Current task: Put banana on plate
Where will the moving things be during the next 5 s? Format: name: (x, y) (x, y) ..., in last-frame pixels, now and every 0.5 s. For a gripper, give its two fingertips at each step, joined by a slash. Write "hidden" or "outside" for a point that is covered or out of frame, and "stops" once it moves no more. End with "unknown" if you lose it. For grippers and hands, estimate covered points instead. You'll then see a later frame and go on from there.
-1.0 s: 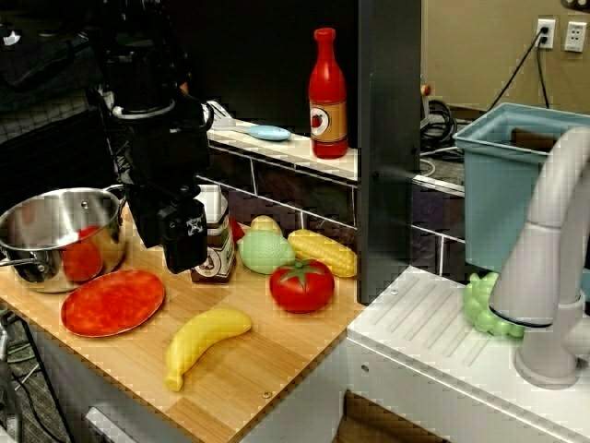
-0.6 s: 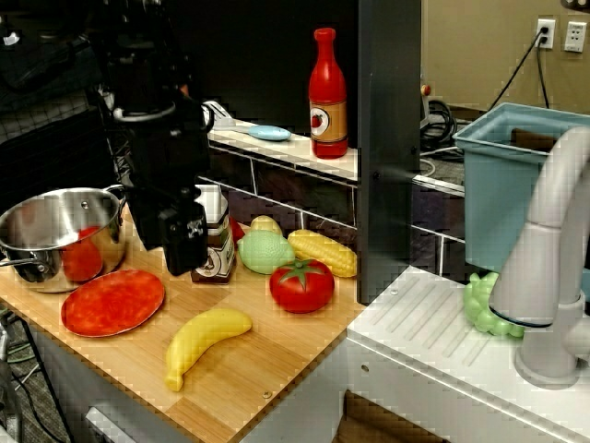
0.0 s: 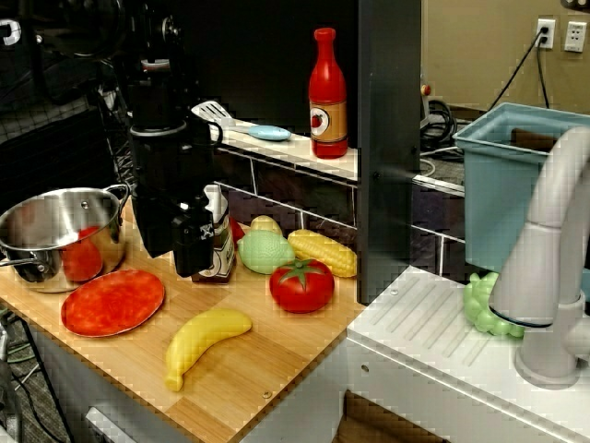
yellow banana: (200, 340) (200, 340) (200, 340) (200, 340) (200, 340) (200, 339) (197, 337) (193, 335) (188, 333) (171, 299) (147, 274)
black robot gripper: (161, 253)/(194, 272) (155, 264)/(192, 277) (159, 285)/(197, 294) (161, 299)/(197, 312) (162, 319)/(197, 334) (165, 320)/(200, 336) (166, 324)/(202, 339) (166, 328)/(203, 343) (166, 332)/(198, 346) (148, 296)/(180, 308) (125, 271)/(156, 282)

